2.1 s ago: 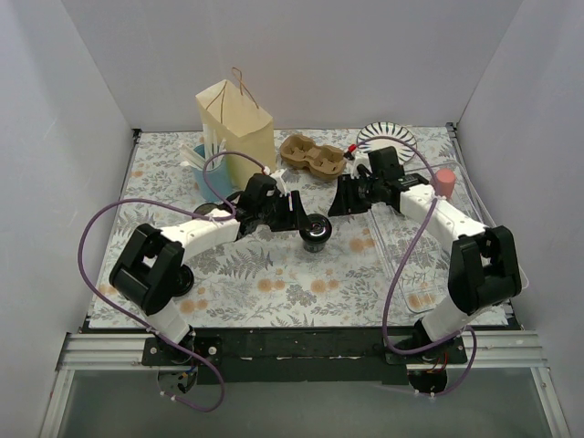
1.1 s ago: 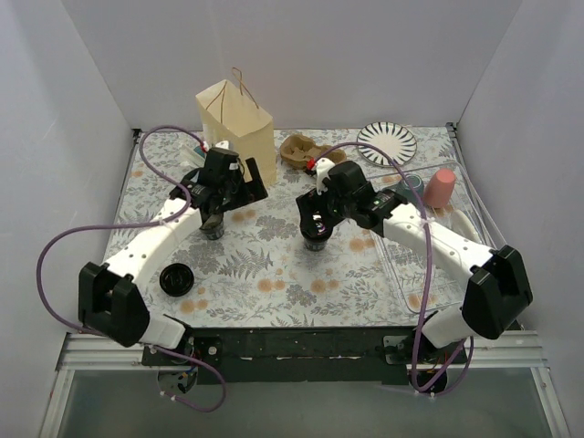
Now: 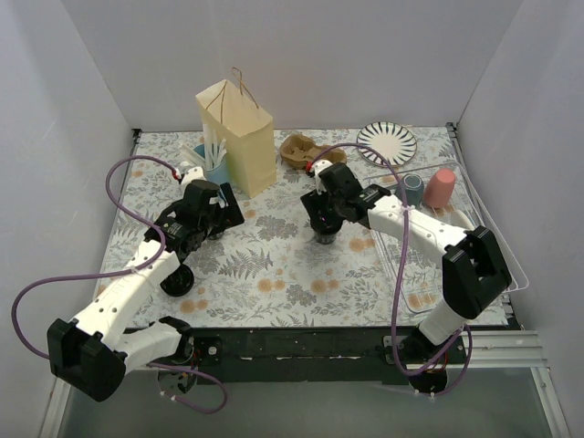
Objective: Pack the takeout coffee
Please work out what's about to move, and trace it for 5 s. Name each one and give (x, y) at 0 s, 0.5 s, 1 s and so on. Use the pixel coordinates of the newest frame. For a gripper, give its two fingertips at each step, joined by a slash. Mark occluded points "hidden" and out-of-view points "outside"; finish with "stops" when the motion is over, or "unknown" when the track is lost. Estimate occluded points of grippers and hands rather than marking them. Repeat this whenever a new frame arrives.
tan paper bag: (239, 141) (239, 141) (239, 141) (239, 141) (239, 141) (239, 141) (243, 145) (257, 160) (273, 187) (279, 209) (279, 213)
dark coffee cup with black lid: (325, 225) (341, 210) stops
robot's left gripper: (205, 224)/(238, 212) (199, 226)/(232, 214) (203, 193)/(235, 182) (236, 117)/(264, 120) (249, 124)/(269, 129) (252, 125)/(263, 129) (258, 127)/(260, 128) (270, 144)/(272, 145) (281, 159)/(283, 160) (283, 188)/(292, 192) (252, 138)/(279, 146)
robot's right gripper: (315, 223)/(337, 210) (329, 205)/(353, 196) (330, 198)/(357, 189) (333, 183)/(362, 172) (333, 189)/(361, 177) (334, 189)/(361, 177) (335, 187)/(363, 175) (336, 187)/(365, 174) (341, 186)/(370, 173) (346, 191)/(376, 179) (353, 199)/(383, 187)

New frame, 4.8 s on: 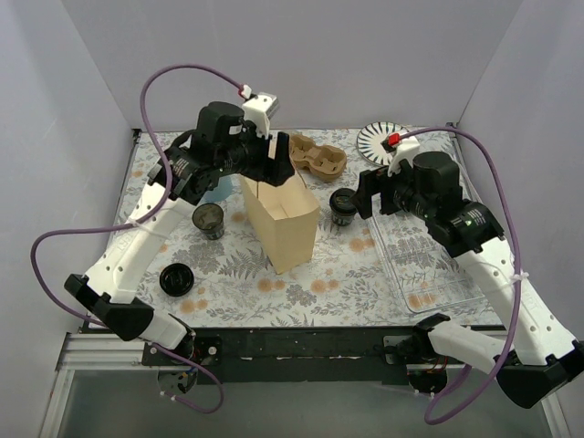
dark coffee cup with black lid: (344, 207) (344, 207) (344, 207) (344, 207) (344, 207) (344, 207) (344, 207) (344, 207) (345, 206) (350, 199) (338, 168)
robot's left gripper: (268, 160)/(293, 170) (233, 128)/(257, 133) (245, 146)/(261, 152) (251, 160)/(254, 161) (240, 174)/(242, 173) (231, 182)/(254, 175) (219, 183)/(253, 179) (213, 183)/(248, 181) (210, 183)/(245, 182) (219, 186)/(243, 186) (218, 178)/(241, 176)
robot's right gripper: (352, 197)/(382, 185) (353, 200)/(383, 188) (350, 201)/(380, 188) (348, 202)/(378, 189) (348, 192)/(379, 182) (344, 192)/(373, 180) (337, 199)/(362, 188) (334, 201)/(357, 189) (334, 202)/(355, 192) (340, 196)/(362, 186) (342, 158)/(367, 143)

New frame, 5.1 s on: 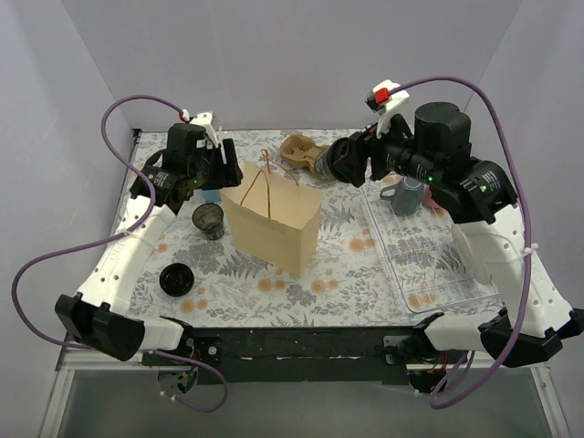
tan paper bag: (273, 220) (273, 220) (279, 225) (284, 227) (284, 227) (282, 225) (283, 223) (288, 227) stops
dark coffee cup with black lid: (336, 162) (297, 191) (293, 203) (294, 203) (294, 206) (292, 210) (297, 214) (304, 217) (318, 208) (333, 198) (348, 187)
robot's left gripper: (217, 177)/(241, 174) (227, 178)/(237, 176) (246, 188)/(251, 188) (237, 185)/(254, 183) (233, 191)/(253, 188) (233, 188)/(251, 184) (230, 201)/(247, 195) (227, 194)/(247, 188) (222, 184)/(245, 177) (225, 186)/(248, 179) (230, 188)/(252, 180)
robot's right gripper: (335, 163)/(359, 145) (297, 192)/(316, 171) (289, 207)/(306, 184) (289, 208)/(306, 185) (293, 220)/(309, 198) (284, 217)/(299, 195) (290, 224)/(304, 202) (299, 228)/(312, 204) (306, 198)/(324, 173) (331, 150)/(359, 131) (337, 180)/(361, 172)

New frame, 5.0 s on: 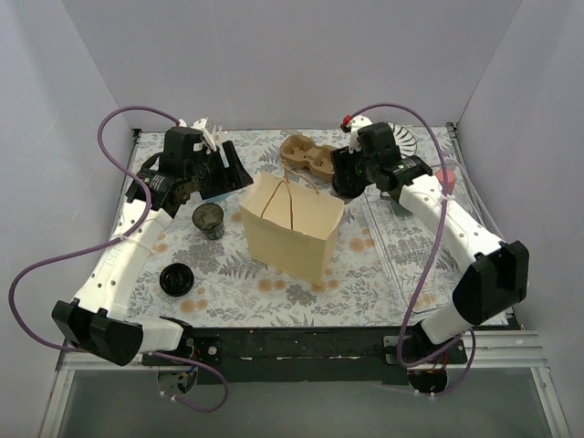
tan paper bag: (291, 227) (291, 227) (287, 221) (279, 220) stops
dark coffee cup with black lid: (348, 187) (344, 209) stops
brown pulp cup carrier: (313, 156) (313, 156) (313, 156) (313, 156) (313, 156) (313, 156) (313, 156) (313, 156) (314, 155) (318, 139) (329, 104)
robot's left gripper: (230, 188)/(252, 180) (238, 197)/(256, 193) (245, 197)/(248, 196) (233, 209)/(238, 208) (215, 213)/(237, 209) (212, 208)/(237, 203) (211, 209)/(237, 204) (211, 208)/(237, 203) (212, 201)/(238, 196) (210, 200)/(236, 194) (207, 195)/(233, 185)
robot's right gripper: (337, 180)/(361, 172) (331, 200)/(355, 194) (332, 188)/(358, 182) (313, 149)/(337, 145) (300, 155)/(317, 144) (310, 149)/(324, 137) (309, 156)/(319, 146) (308, 158)/(318, 148) (311, 155)/(317, 150) (315, 143)/(322, 138) (322, 106)/(330, 100)

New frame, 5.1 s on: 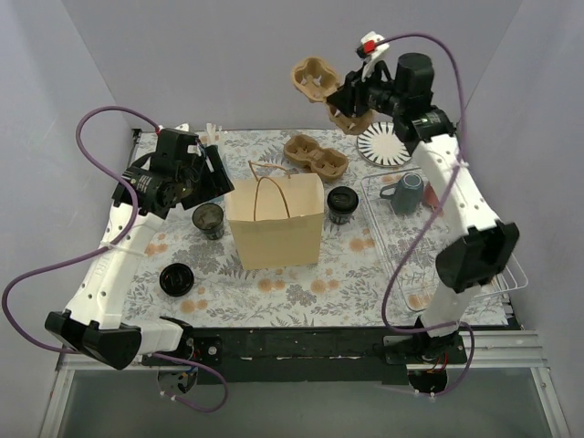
brown pulp cup carrier: (332, 95) (347, 145) (334, 180) (327, 190) (329, 190) (322, 190) (301, 195) (286, 198) (278, 200) (275, 207) (273, 209)
robot's left gripper: (208, 197)/(232, 186) (215, 199)/(235, 188) (215, 203)/(234, 194) (220, 200)/(229, 196) (224, 198)/(226, 197) (226, 197)/(228, 196) (234, 194)/(236, 193) stops
robot's right gripper: (328, 97)/(336, 90) (345, 147)/(353, 137) (324, 187)/(330, 176) (318, 194)/(324, 182) (324, 190)/(331, 178) (321, 195)/(328, 183) (295, 202)/(299, 189) (280, 198)/(283, 185) (273, 203)/(275, 190) (276, 213)/(277, 201) (271, 216)/(272, 205)

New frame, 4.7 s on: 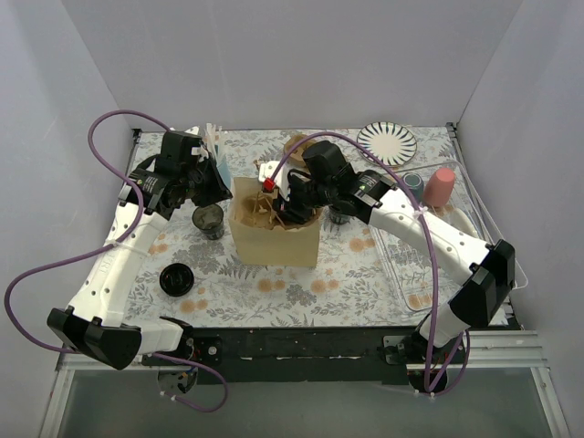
tan paper bag: (276, 222) (274, 222) (275, 224) (276, 224) (276, 224) (276, 224) (276, 229) (278, 233) stops
robot's left gripper: (230, 195)/(232, 194) (231, 196)/(233, 195) (230, 201)/(232, 200) (222, 206)/(238, 200) (225, 204)/(236, 201) (232, 204)/(234, 203) (232, 211)/(234, 210) (225, 217)/(243, 214) (218, 222)/(239, 218) (214, 224)/(236, 220) (213, 224)/(236, 220)
robot's right gripper: (275, 216)/(276, 204) (272, 216)/(273, 204) (273, 229)/(276, 210) (272, 221)/(279, 194) (286, 190)/(304, 164) (311, 154)/(343, 135) (343, 160)/(370, 150) (336, 184)/(357, 173) (335, 196)/(353, 185) (332, 202)/(351, 190) (331, 201)/(352, 188)

